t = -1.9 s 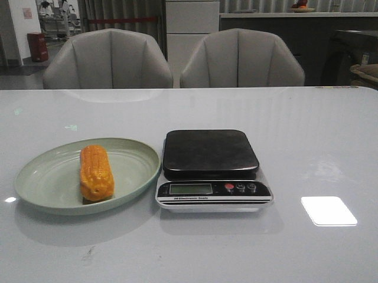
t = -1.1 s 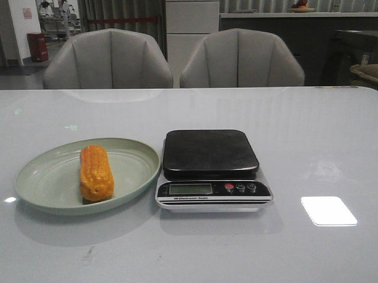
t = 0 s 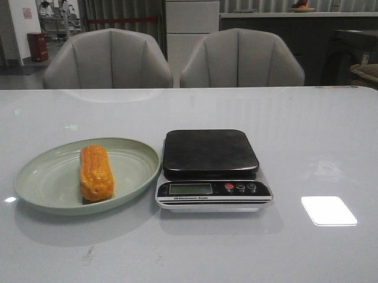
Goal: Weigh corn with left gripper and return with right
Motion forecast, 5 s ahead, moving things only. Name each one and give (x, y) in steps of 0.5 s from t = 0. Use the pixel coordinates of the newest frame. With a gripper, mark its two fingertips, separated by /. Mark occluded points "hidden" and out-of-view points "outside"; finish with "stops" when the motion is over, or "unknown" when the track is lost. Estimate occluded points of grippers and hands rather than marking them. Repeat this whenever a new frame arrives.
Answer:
orange corn cob: (96, 173) (96, 173) (96, 173) (96, 173) (102, 171) (110, 149) (181, 118) (208, 144) stops
robot's left gripper: outside outside outside/(3, 105) (75, 147)/(113, 144) (94, 180)/(131, 178) (113, 170)/(134, 169) (192, 141)/(213, 141) (204, 157)/(243, 156) (170, 92)/(210, 88) (36, 31)/(82, 24) outside

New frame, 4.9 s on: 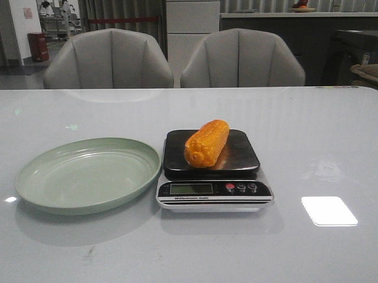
orange corn cob: (207, 144) (207, 144) (207, 144) (207, 144) (207, 144) (207, 144) (207, 144) (207, 144) (207, 144) (194, 141) (98, 156)
robot's right gripper: outside outside outside outside outside outside (338, 82)/outside (222, 73)/(271, 80) (188, 133)/(232, 140) (173, 155)/(204, 161) (77, 170)/(112, 178)

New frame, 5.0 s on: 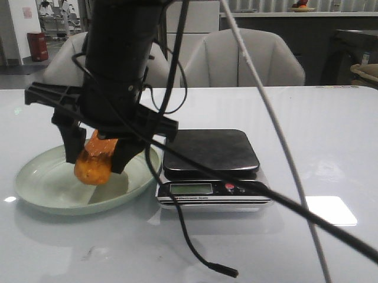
orange corn cob: (98, 156) (93, 164) (89, 171) (85, 177) stops
robot's right gripper: (77, 168)/(113, 177) (63, 182)/(109, 194) (108, 119)/(158, 120) (261, 57)/(306, 64) outside outside outside stops

